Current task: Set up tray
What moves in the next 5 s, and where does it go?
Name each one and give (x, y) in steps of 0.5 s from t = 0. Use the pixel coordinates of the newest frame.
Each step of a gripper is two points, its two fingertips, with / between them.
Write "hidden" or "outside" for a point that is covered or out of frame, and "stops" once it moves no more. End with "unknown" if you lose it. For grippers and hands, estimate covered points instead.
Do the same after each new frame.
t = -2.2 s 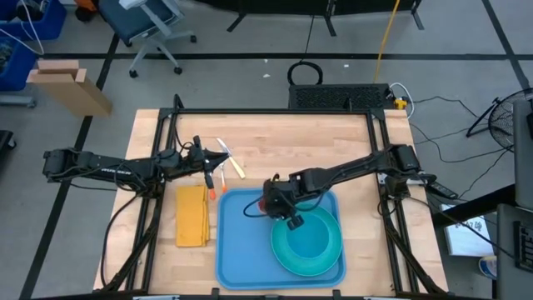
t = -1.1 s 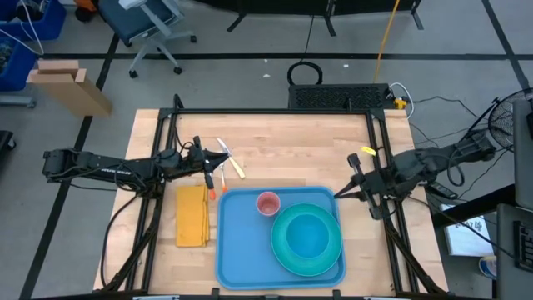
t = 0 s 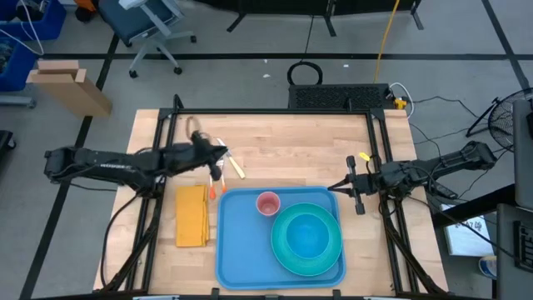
robot's left gripper: (228, 147)/(229, 149) (234, 142)/(237, 148) (207, 153)/(215, 158) (189, 182)/(197, 186) (182, 189)/(191, 191) (187, 188)/(196, 189) (198, 204)/(206, 208) (198, 205)/(206, 209) (199, 205)/(206, 208) (208, 200)/(216, 205) (206, 202)/(214, 207)

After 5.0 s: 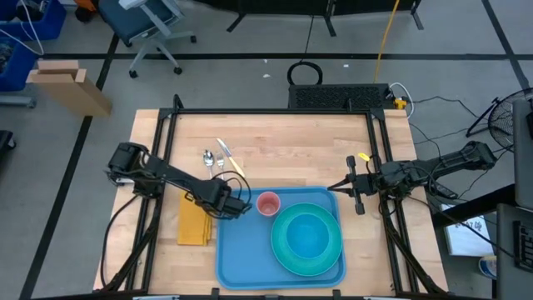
yellow napkin: (194, 215) (194, 215) (193, 213) (193, 213) (193, 213) (193, 213) (194, 213) (196, 213) (200, 212) (209, 213) (214, 215)
robot's left gripper: (206, 202)/(214, 207) (204, 202)/(212, 206) (203, 198)/(211, 202) (203, 200)/(211, 204) (202, 197)/(208, 201) (198, 197)/(211, 204) (202, 201)/(210, 205) (207, 203)/(208, 203) (208, 200)/(208, 200) (211, 204)/(211, 204) (223, 209)/(223, 209)

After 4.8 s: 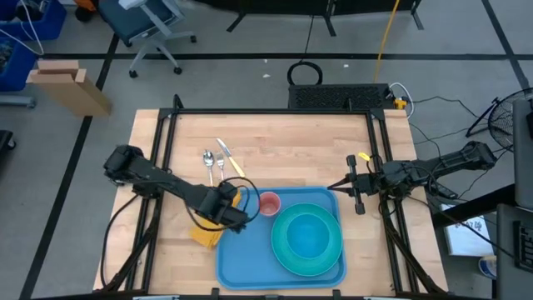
yellow napkin: (215, 215) (213, 215) (214, 215) (214, 215) (217, 219) (229, 232) (235, 235) stops
robot's left gripper: (222, 207)/(222, 207) (222, 208)/(226, 213) (229, 211)/(236, 225) (217, 209)/(222, 222) (221, 220)/(222, 221) (232, 228)/(233, 229) (239, 230)/(244, 235) (239, 231)/(247, 246) (236, 249)/(235, 252) (237, 257)/(237, 257) (243, 243)/(243, 244)

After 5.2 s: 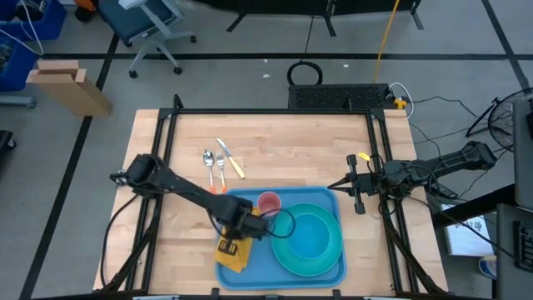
green plate: (306, 239) (306, 239) (306, 239) (306, 239) (306, 239) (306, 239) (306, 239) (308, 247) (311, 261) stops
teal bowl: (307, 236) (307, 236) (307, 236) (307, 236) (307, 236) (307, 236) (307, 236) (309, 242) (311, 252) stops
robot's left gripper: (239, 231)/(239, 233) (244, 204)/(243, 206) (238, 195)/(232, 207) (244, 198)/(239, 209) (260, 199)/(254, 211) (259, 199)/(254, 211) (269, 203)/(264, 216) (267, 207)/(267, 208) (261, 193)/(261, 193) (265, 190)/(265, 190) (265, 189)/(265, 189)

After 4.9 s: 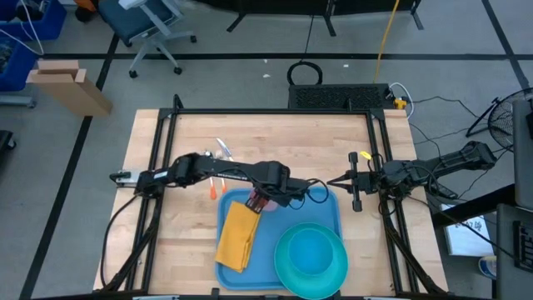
robot's left gripper: (265, 188)/(265, 188) (265, 190)/(265, 190) (269, 193)/(268, 194) (274, 188)/(266, 195) (257, 176)/(255, 184) (241, 184)/(241, 184) (232, 176)/(232, 176) stops
robot's right gripper: (328, 182)/(328, 182) (328, 182)/(328, 182) (328, 182)/(328, 182) (328, 183)/(328, 183) (328, 183)/(328, 183) (328, 190)/(328, 190) (342, 205)/(342, 205) (334, 225)/(334, 216) (331, 235)/(331, 225) (330, 237)/(330, 229) (329, 232)/(329, 229)

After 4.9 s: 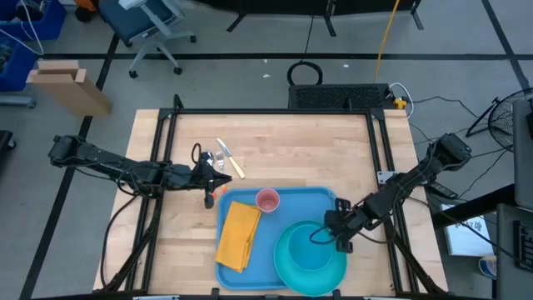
green plate: (311, 258) (326, 262) (317, 244) (314, 237) (313, 237) (312, 236) (311, 236) (310, 236) (308, 235) stops
teal bowl: (311, 247) (312, 245) (304, 225) (302, 220) (302, 219) (301, 218) (301, 218) (300, 218) (306, 217) (312, 218) (313, 226)
robot's right gripper: (330, 235)/(330, 229) (329, 221)/(329, 221) (324, 204)/(324, 204) (324, 202)/(324, 200) (321, 206)/(323, 198) (319, 212)/(317, 203) (311, 238)/(305, 225) (311, 236)/(306, 225) (310, 226)/(310, 225) (320, 239)/(320, 239) (320, 245)/(320, 245)

